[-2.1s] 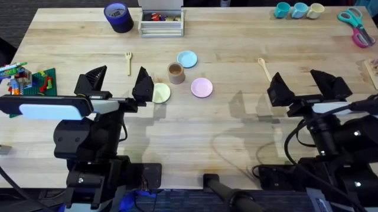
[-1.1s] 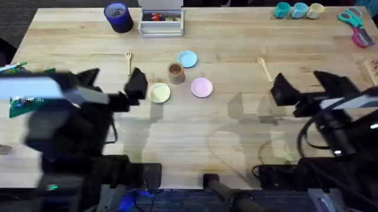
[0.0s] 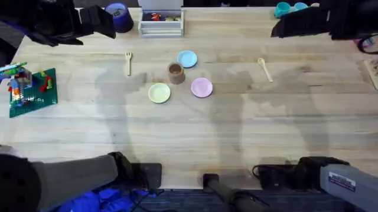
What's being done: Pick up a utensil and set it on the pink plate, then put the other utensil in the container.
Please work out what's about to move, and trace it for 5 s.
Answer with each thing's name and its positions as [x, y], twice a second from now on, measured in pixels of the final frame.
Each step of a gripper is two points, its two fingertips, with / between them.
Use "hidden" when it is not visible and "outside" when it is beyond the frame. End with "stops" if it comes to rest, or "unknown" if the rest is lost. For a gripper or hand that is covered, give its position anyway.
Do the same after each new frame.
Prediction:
robot's left gripper: [83, 41]/[112, 34] [80, 35]/[110, 29] [74, 30]/[105, 25] [100, 39]/[126, 36] [113, 53]/[136, 50] [113, 59]/[136, 56] [115, 60]/[138, 58] [116, 61]/[138, 59] [123, 60]/[132, 59] [129, 60]/[130, 59] [129, 59]/[130, 59]

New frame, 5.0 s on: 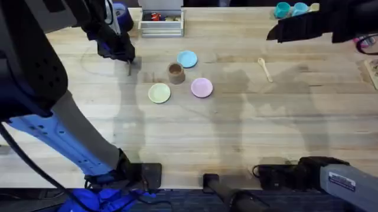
wooden fork: [129, 64] [130, 61] [130, 36] [140, 28] [159, 27] [186, 35] [200, 53] [200, 73] [200, 80] [203, 81] [201, 83]
robot's left gripper: [129, 59]/[130, 59] [130, 55]/[130, 55] [130, 21]/[130, 21] [138, 22]/[139, 22] [163, 21]/[163, 21] [186, 31]/[187, 31] [201, 47]/[201, 47] [202, 73]/[202, 73] [196, 74]/[196, 74] [204, 76]/[204, 76] [202, 77]/[202, 77]

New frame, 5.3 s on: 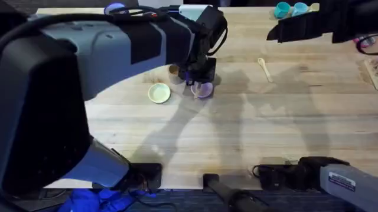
robot's left gripper: [201, 80]/[201, 80] [201, 80]/[201, 80] [200, 80]/[202, 80] [198, 80]/[204, 81] [200, 74]/[207, 75] [198, 58]/[219, 60] [179, 55]/[206, 56] [163, 41]/[191, 45] [149, 25]/[175, 30] [159, 35]/[173, 52] [135, 39]/[148, 58]

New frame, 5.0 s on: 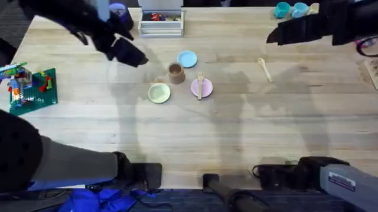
robot's left gripper: [135, 39]/[148, 58] [129, 35]/[141, 56] [134, 47]/[142, 68] [134, 48]/[141, 69] stops
robot's right gripper: [269, 37]/[293, 34] [269, 37]/[293, 34] [269, 37]/[294, 34] [274, 40]/[302, 37] [267, 50]/[294, 46] [256, 63]/[278, 60] [253, 64]/[275, 61] [256, 66]/[272, 63] [259, 69]/[269, 68] [263, 69]/[265, 69] [264, 70]/[264, 70]

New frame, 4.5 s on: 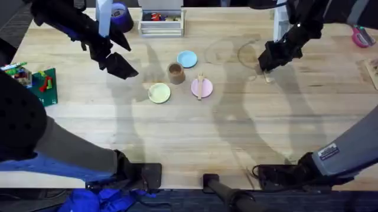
wooden spoon: [264, 70] [263, 71] [260, 63] [254, 34] [244, 7] [233, 9] [215, 11] [200, 15] [190, 20] [180, 27] [175, 35]
robot's left gripper: [132, 50]/[139, 71] [132, 50]/[139, 71] [132, 50]/[139, 71] [132, 50]/[139, 71] [132, 50]/[139, 71] [132, 50]/[139, 71] [132, 50]/[139, 71] [132, 49]/[139, 70] [139, 41]/[147, 62] [138, 36]/[146, 57] [139, 36]/[147, 57]
robot's right gripper: [263, 69]/[265, 69] [264, 70]/[264, 70] [262, 66]/[262, 66] [257, 33]/[257, 33] outside [235, 4]/[235, 4] [220, 3]/[220, 3] [202, 14]/[203, 14] [192, 18]/[192, 18] [182, 29]/[182, 29] [176, 37]/[176, 37]

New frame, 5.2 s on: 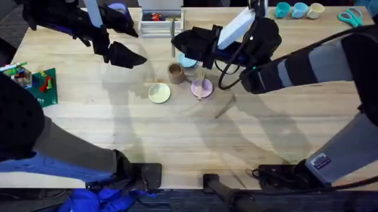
wooden spoon: [173, 38] [174, 47] [174, 54] [174, 57] [174, 61] [174, 64] [175, 66] [172, 68] stops
robot's right gripper: [175, 38]/[175, 38] [176, 47]/[176, 47] [175, 54]/[175, 54] [175, 57]/[176, 57] [176, 62]/[176, 62] [176, 64]/[176, 64] [176, 65]/[177, 63] [171, 72]/[180, 52] [189, 57]/[199, 43] [199, 52]/[213, 43] [216, 64]/[235, 55]

